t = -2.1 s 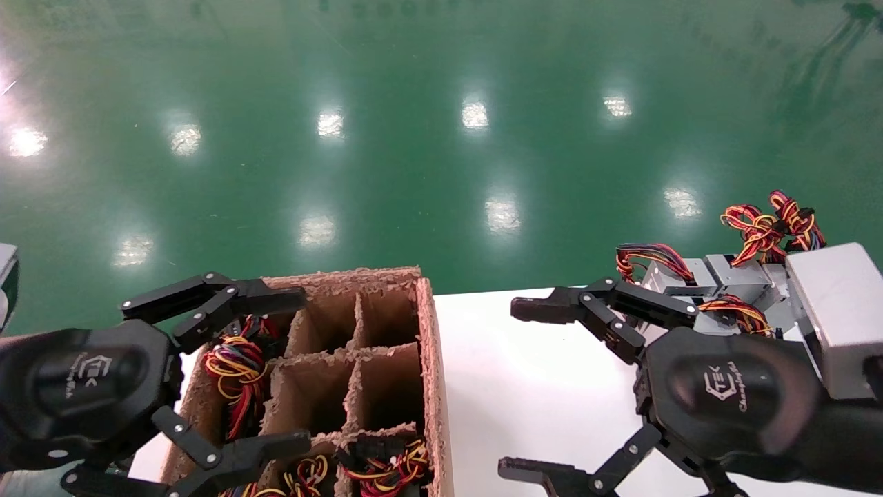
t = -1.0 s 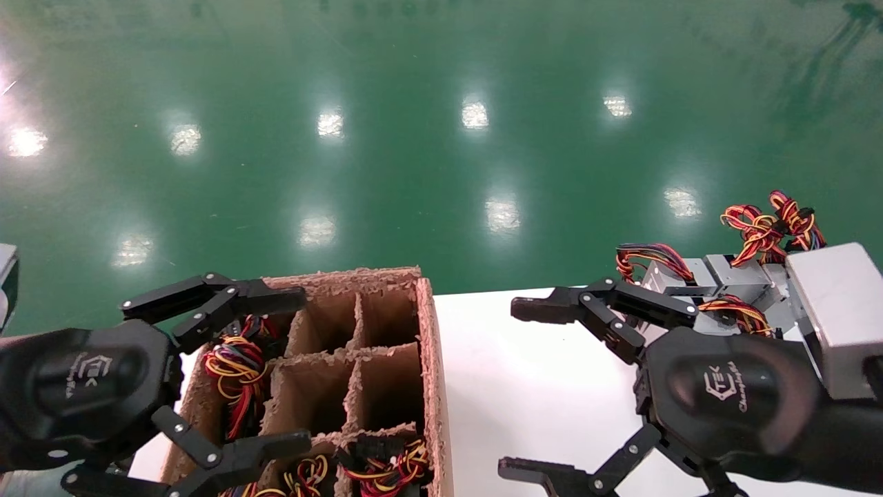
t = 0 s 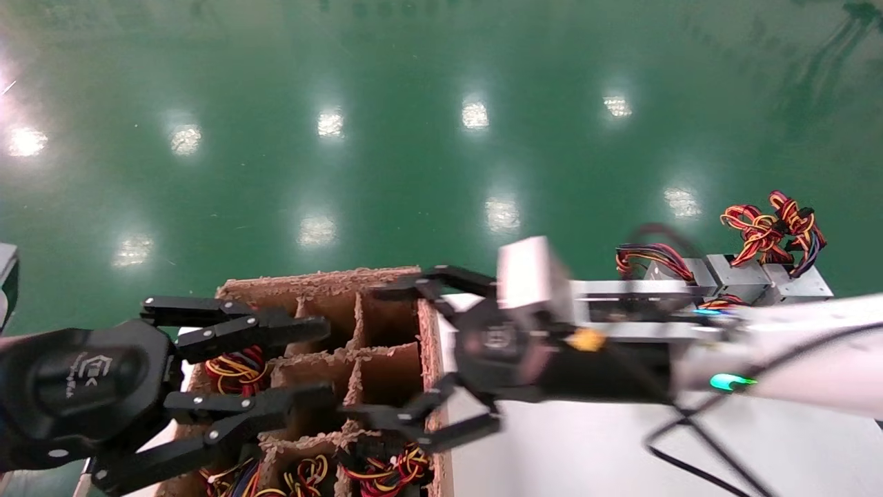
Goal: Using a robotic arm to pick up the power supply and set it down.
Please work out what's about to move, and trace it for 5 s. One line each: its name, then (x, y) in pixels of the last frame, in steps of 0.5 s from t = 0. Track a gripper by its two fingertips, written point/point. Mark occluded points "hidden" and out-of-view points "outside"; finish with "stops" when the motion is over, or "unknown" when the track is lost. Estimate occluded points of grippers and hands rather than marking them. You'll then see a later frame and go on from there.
gray power supply with colored cables: (244, 403) (244, 403) (244, 403) (244, 403) (244, 403) (246, 398) (248, 374) (244, 335) (269, 284) (413, 184) (576, 133)
robot's left gripper: (269, 409)/(269, 342) (276, 382)/(276, 363) stops
robot's right gripper: (354, 411)/(375, 315) (242, 433)/(266, 339) (229, 410)/(254, 331) (205, 396)/(227, 340) (204, 398)/(212, 375) (185, 384)/(188, 377) (148, 357)/(151, 351) (169, 251)/(174, 246) (210, 92)/(215, 89) outside outside

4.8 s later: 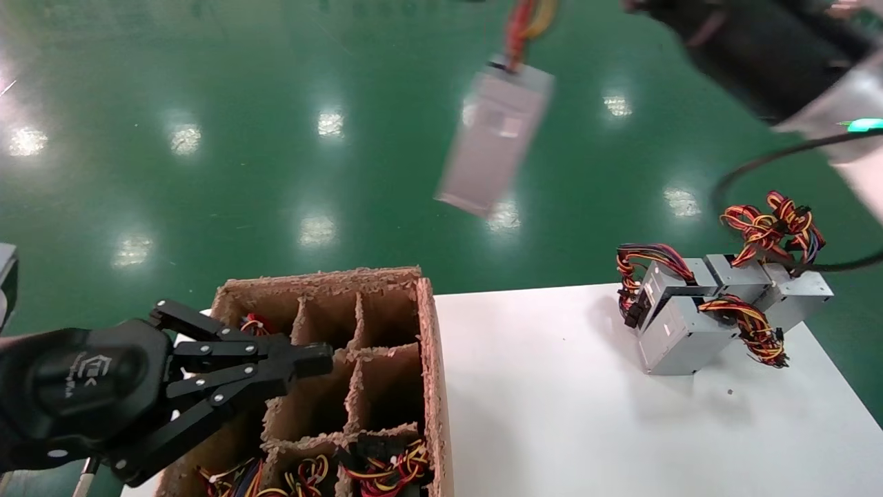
gray power supply with colored cables: (499, 124) (690, 146) (824, 203) (867, 312) (850, 319) (852, 325) (862, 337) (839, 332) (811, 323) (804, 320) (803, 318)
robot's right gripper: outside outside outside outside outside outside outside outside outside (867, 254)/(871, 253) (860, 243)/(868, 242)

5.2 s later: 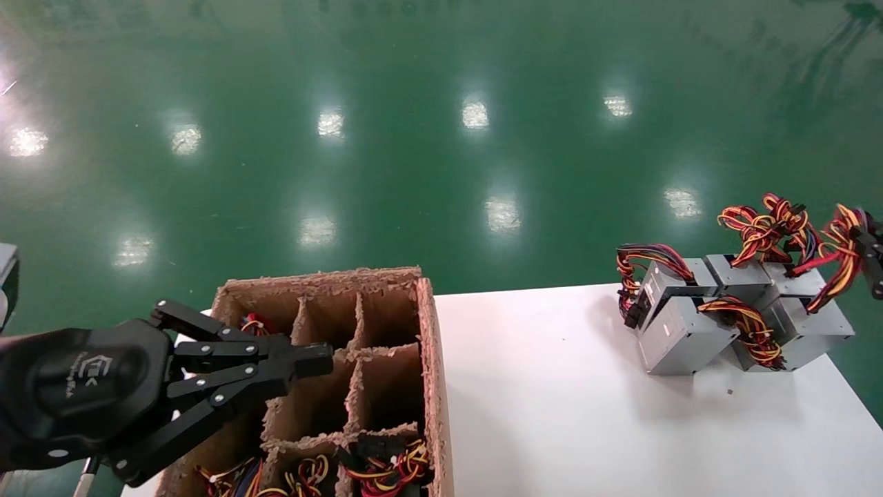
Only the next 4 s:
robot's left gripper: (276, 375)/(276, 369) (276, 375)/(276, 369) (276, 375)/(276, 369) (276, 375)/(276, 369) (276, 375)/(276, 369) (276, 381)/(276, 364) (271, 403)/(271, 345) (254, 437)/(257, 324) (245, 450)/(249, 318)
robot's right gripper: (855, 235)/(870, 232) (817, 200)/(858, 186) (727, 194)/(778, 170) (645, 196)/(686, 163) (585, 240)/(612, 186) (531, 384)/(544, 282) outside/(516, 362) (515, 478)/(521, 346) (516, 470)/(523, 341)

